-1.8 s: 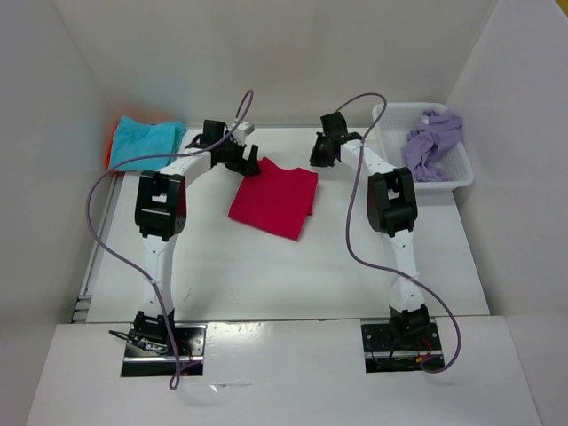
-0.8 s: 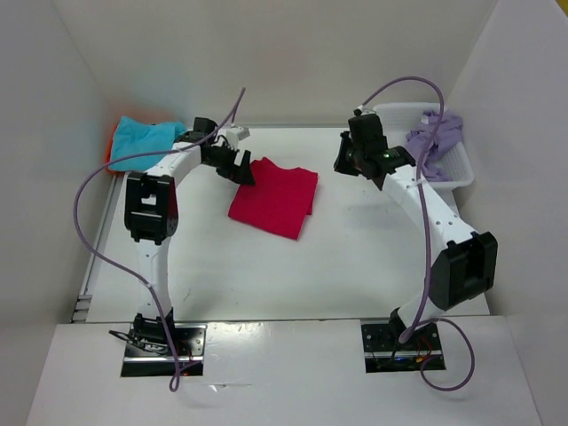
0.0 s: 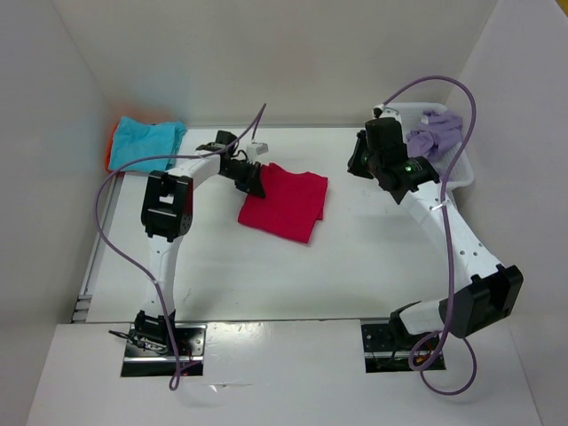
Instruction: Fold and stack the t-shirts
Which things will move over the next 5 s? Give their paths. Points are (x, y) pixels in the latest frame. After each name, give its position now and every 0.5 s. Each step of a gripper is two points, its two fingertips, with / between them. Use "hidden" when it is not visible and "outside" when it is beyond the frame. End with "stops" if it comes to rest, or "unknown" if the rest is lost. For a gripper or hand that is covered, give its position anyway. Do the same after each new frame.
red t-shirt: (284, 203) (248, 182) (213, 166) (187, 155) (163, 144) (144, 137) (137, 141) stops
purple t-shirt: (431, 145) (431, 145) (431, 145) (431, 145) (431, 145) (431, 145) (431, 145) (431, 145) (431, 145) (431, 144) (416, 126)
robot's left gripper: (265, 197)/(265, 197) (227, 168)/(227, 168) (188, 148)/(188, 148) (159, 140)/(159, 140) (138, 124)/(138, 124) (118, 125)/(118, 125) (89, 122)/(113, 128) (149, 86)/(176, 99) (296, 133)/(303, 159) (307, 174)/(310, 195) (296, 165)/(303, 186)
robot's right gripper: (350, 162)/(354, 163) (352, 162)/(356, 163) (352, 162)/(356, 163) (350, 163)/(354, 164) (347, 163)/(351, 164) (341, 160)/(345, 161) (320, 159)/(326, 159) (332, 148)/(353, 151) (410, 133)/(433, 144) (408, 159)/(421, 165) (422, 121)/(422, 121)

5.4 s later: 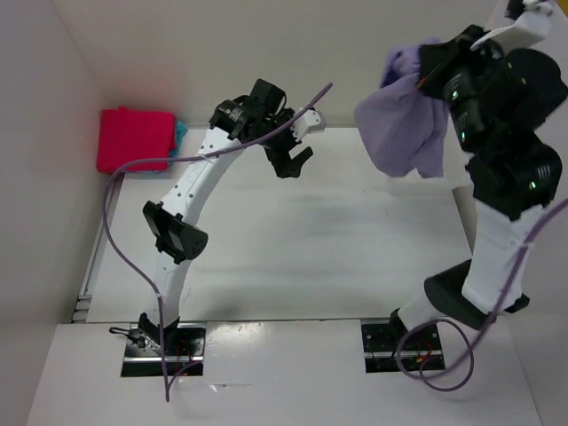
purple t-shirt: (405, 112) (328, 196) (280, 248) (280, 248) (279, 240) (278, 214) (268, 170) (259, 154) (271, 192) stops
robot's left gripper: (288, 149)/(298, 175) (192, 140)/(214, 163) (232, 197)/(242, 224) (254, 242)/(261, 266) (262, 258)/(262, 258) (192, 170)/(192, 170) (120, 102)/(120, 102) (112, 62)/(112, 62) (195, 121)/(214, 137) (266, 191)/(265, 222) (259, 227)/(261, 245)
robot's right gripper: (423, 46)/(423, 46) (296, 112)/(326, 115) (316, 200)/(337, 204) (299, 270)/(318, 275) (312, 270)/(312, 270) (365, 190)/(365, 190) (403, 136)/(403, 136) (400, 130)/(400, 130) (351, 144)/(351, 144) (355, 164)/(355, 164) (356, 173)/(356, 173)

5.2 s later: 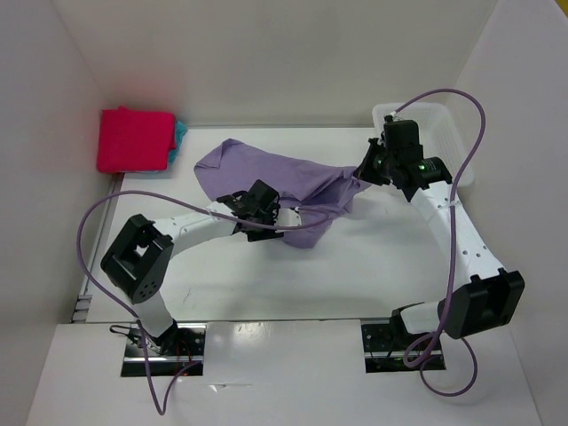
robot's left gripper: (261, 222)/(262, 236) (251, 226)/(253, 242) (253, 231)/(253, 231) (255, 224)/(257, 240) (252, 226)/(253, 234) (256, 222)/(259, 236) (256, 227)/(257, 228) (251, 214)/(251, 214) (241, 206)/(242, 207) (244, 225)/(244, 225) (233, 180)/(233, 180)

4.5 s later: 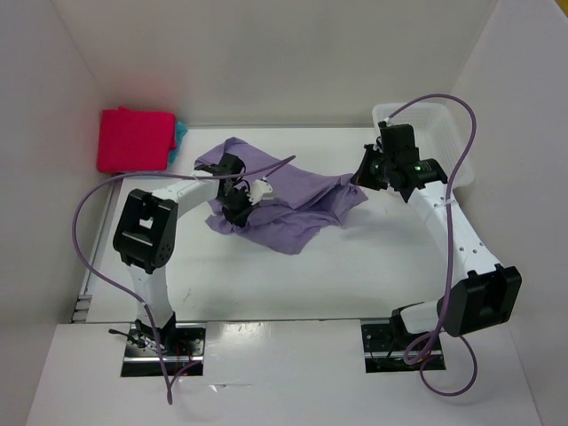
purple t-shirt: (279, 197) (280, 196) (288, 103) (276, 154) (258, 184) (255, 165) (265, 183) (261, 192) (257, 199) (254, 205) (254, 206)
robot's left gripper: (244, 225)/(244, 225) (233, 180)/(233, 180) (138, 42)/(138, 42) (170, 218)/(170, 218) (167, 150)/(167, 150) (157, 87)/(157, 87) (170, 203)/(170, 203) (161, 253)/(161, 253) (156, 248)/(156, 248) (160, 242)/(160, 242) (162, 245)/(162, 245)
robot's right gripper: (353, 180)/(353, 180) (356, 170)/(356, 170) (406, 50)/(406, 50) (346, 243)/(346, 243) (343, 159)/(343, 159) (416, 30)/(416, 30) (345, 222)/(345, 222) (330, 261)/(330, 261) (319, 240)/(319, 240) (311, 218)/(328, 220) (298, 256)/(316, 259)

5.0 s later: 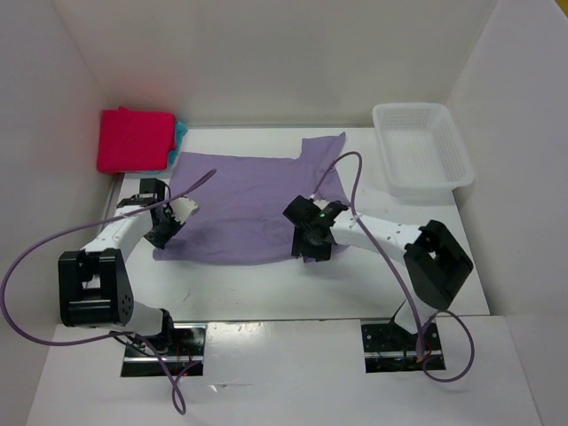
purple t-shirt: (254, 206) (254, 205) (254, 212) (249, 225) (245, 228) (247, 233) stops
robot's left gripper: (162, 245)/(162, 245) (162, 245)/(162, 245) (151, 248)/(151, 248) (137, 259)/(137, 259) (130, 270)/(130, 270) (131, 282)/(131, 282) stops
robot's right gripper: (298, 256)/(316, 259) (307, 258)/(307, 258) (328, 292)/(328, 292) (344, 288)/(344, 288) (338, 307)/(339, 307) (323, 209)/(339, 213) (311, 208)/(322, 206) (306, 210)/(318, 207) (308, 213)/(318, 209) (307, 216)/(317, 212) (315, 216)/(315, 216)

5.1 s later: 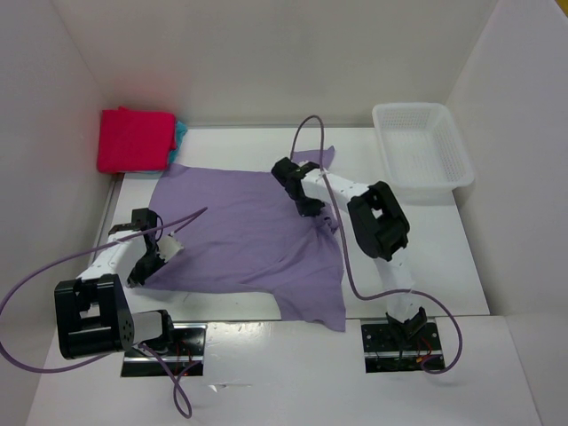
purple t-shirt: (248, 234) (252, 229) (253, 226) (253, 226) (253, 226) (254, 227) (256, 231) (258, 223) (259, 215) stops
robot's left gripper: (132, 285)/(132, 285) (133, 286)/(133, 286) (133, 286)/(133, 286) (132, 282)/(132, 282) (132, 279)/(132, 280) (133, 279)/(133, 280) (132, 276)/(132, 276) (140, 266)/(141, 266) (146, 239)/(146, 239) (148, 228)/(148, 228) (140, 221)/(148, 226)
robot's right gripper: (319, 213)/(319, 213) (354, 176)/(365, 177) (333, 190)/(353, 192) (330, 293)/(351, 301) (327, 303)/(344, 313) (333, 297)/(333, 297) (318, 312)/(318, 312) (343, 247)/(343, 247) (352, 217)/(352, 217) (347, 210)/(347, 210) (334, 201)/(354, 206)

